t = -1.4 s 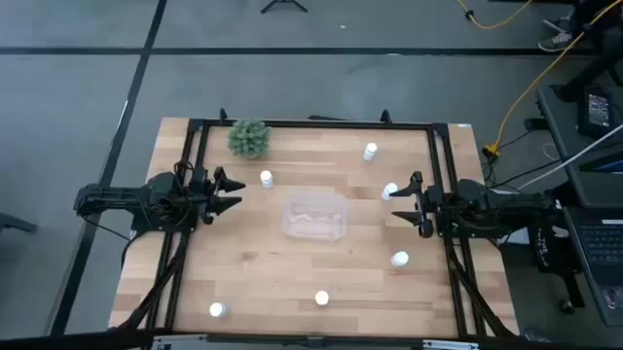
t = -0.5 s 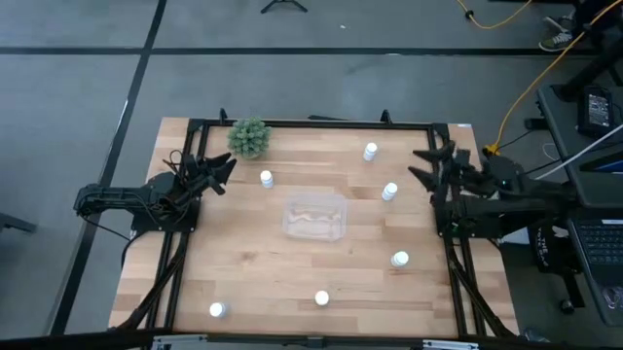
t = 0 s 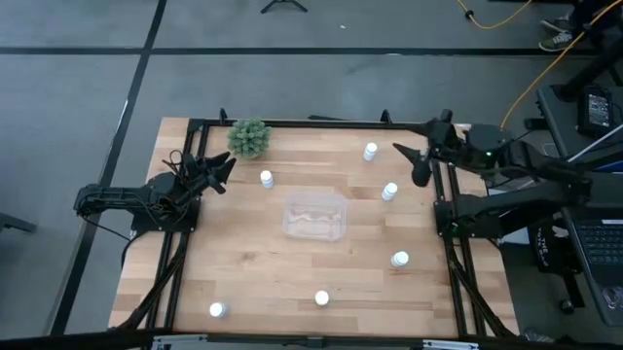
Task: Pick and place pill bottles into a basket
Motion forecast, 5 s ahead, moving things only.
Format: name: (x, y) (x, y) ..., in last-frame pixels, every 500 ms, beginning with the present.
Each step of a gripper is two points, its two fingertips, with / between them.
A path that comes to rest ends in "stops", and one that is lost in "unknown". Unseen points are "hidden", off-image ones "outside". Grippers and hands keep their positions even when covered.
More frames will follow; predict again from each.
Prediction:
white pill bottle: (389, 192) (389, 192) (389, 192) (389, 192) (389, 192) hidden hidden hidden (357, 181) (345, 185) (335, 208)
robot's left gripper: (230, 154)/(236, 159) (231, 154)/(236, 160) (239, 163)/(242, 173) (247, 147)/(254, 168) (273, 149)/(279, 176) stops
robot's right gripper: (391, 144)/(400, 127) (368, 152)/(376, 134) (383, 165)/(390, 150) (404, 180)/(412, 166) (395, 196)/(406, 180) (385, 196)/(395, 180) (387, 196)/(396, 181) (389, 194)/(393, 187) (366, 187)/(369, 179) (348, 187)/(350, 179) (339, 214)/(341, 205)

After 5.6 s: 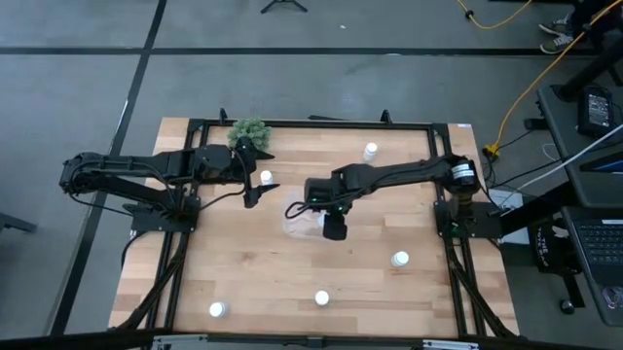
white pill bottle: (324, 219) hidden hidden hidden (336, 208) hidden (336, 208) stops
robot's left gripper: (275, 157)/(280, 184) (275, 159)/(280, 185) (275, 159)/(280, 185) (275, 159)/(280, 185) (275, 159)/(280, 185) (275, 159)/(280, 185) (269, 151)/(278, 175) (264, 143)/(277, 166) (265, 143)/(278, 165) (266, 144)/(279, 165) (274, 152)/(286, 174)
robot's right gripper: (330, 223)/(331, 214) (338, 212)/(340, 203) (338, 211)/(339, 202) (339, 213)/(340, 205) (331, 218)/(335, 198) (340, 174)/(344, 152) (368, 142)/(378, 125) (374, 145)/(383, 130) (373, 144)/(383, 129) (367, 148)/(377, 133) (366, 155)/(376, 141)

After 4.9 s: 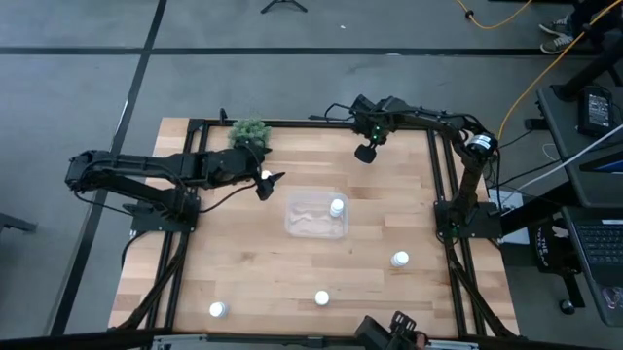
robot's left gripper: (272, 151)/(285, 172) (274, 151)/(286, 173) (275, 149)/(286, 171) (266, 136)/(280, 158) (257, 126)/(273, 148) (259, 127)/(273, 150) (264, 132)/(276, 156) stops
robot's right gripper: (366, 154)/(376, 140) (367, 156)/(375, 143) (369, 155)/(373, 148) (358, 158)/(361, 150) (330, 168)/(332, 159) (323, 207)/(324, 198) (323, 215)/(324, 206) (321, 209)/(323, 200) stops

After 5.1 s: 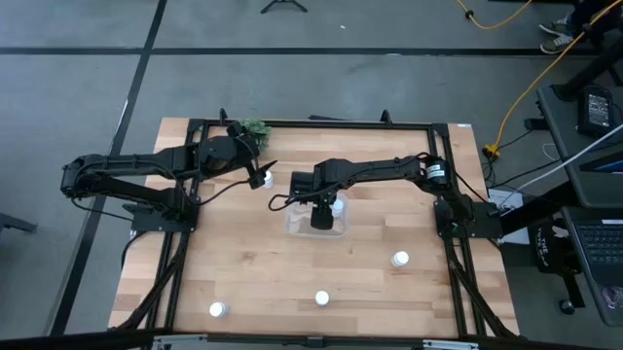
white pill bottle: (267, 179) (267, 179) (267, 179) (267, 179) (267, 179) (267, 179) (267, 178) (268, 178) (287, 176) (294, 194) (297, 201)
robot's left gripper: (266, 135)/(277, 160) (266, 135)/(277, 160) (264, 137)/(273, 162) (252, 157)/(258, 181) (260, 160)/(265, 183) (269, 169)/(273, 190) (264, 169)/(270, 186) (267, 176)/(270, 185) (288, 170)/(290, 180) (295, 190)/(294, 201) (297, 208)/(296, 218)
robot's right gripper: (320, 213)/(321, 200) (321, 215)/(323, 200) (317, 183)/(320, 166) (349, 128)/(358, 112) (362, 136)/(370, 120) (366, 133)/(374, 117) (365, 134)/(373, 118) (364, 132)/(372, 117) (364, 132)/(372, 117) (363, 135)/(371, 120) (361, 141)/(368, 126)

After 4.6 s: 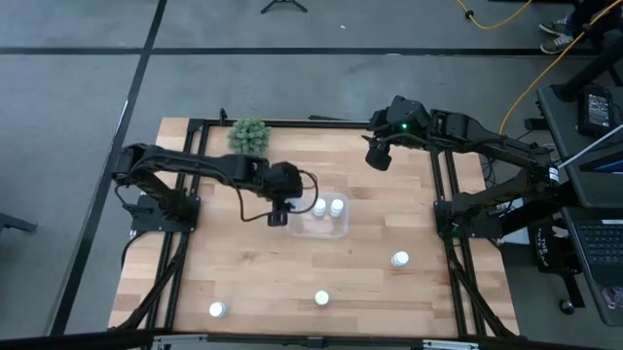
robot's left gripper: (295, 196)/(295, 207) (298, 208)/(296, 219) (303, 210)/(302, 220) (302, 201)/(302, 214) (304, 188)/(304, 205) (289, 135)/(294, 153) (280, 140)/(284, 158) (281, 157)/(282, 174) (286, 155)/(287, 172) stops
robot's right gripper: (363, 137)/(370, 121) (362, 142)/(368, 127) (365, 147)/(371, 131) (366, 147)/(371, 132) (369, 150)/(374, 135) (403, 200)/(407, 184) (395, 250)/(402, 237) (391, 251)/(404, 244) (398, 251)/(414, 246) (395, 259)/(411, 254) (392, 264)/(408, 258)

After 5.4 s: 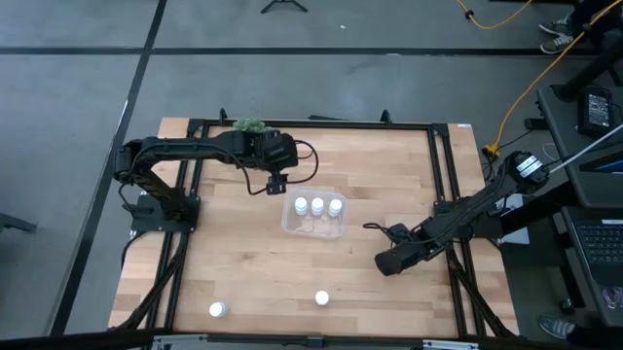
robot's left gripper: (286, 157)/(288, 174) (285, 154)/(287, 171) (272, 123)/(280, 141) (252, 110)/(265, 127) (253, 110)/(265, 127) (253, 110)/(265, 127) (253, 110)/(265, 127) (253, 110)/(265, 127) (253, 110)/(265, 127) (249, 113)/(260, 131) (226, 150)/(234, 168)
robot's right gripper: (392, 266)/(401, 262) (374, 254)/(381, 248) (344, 222)/(348, 213) (332, 229)/(334, 220) (330, 232)/(332, 223) (331, 234)/(332, 224) (331, 234)/(332, 223) (330, 233)/(331, 221) (328, 234)/(329, 220) (324, 203)/(326, 186) (371, 152)/(381, 134)

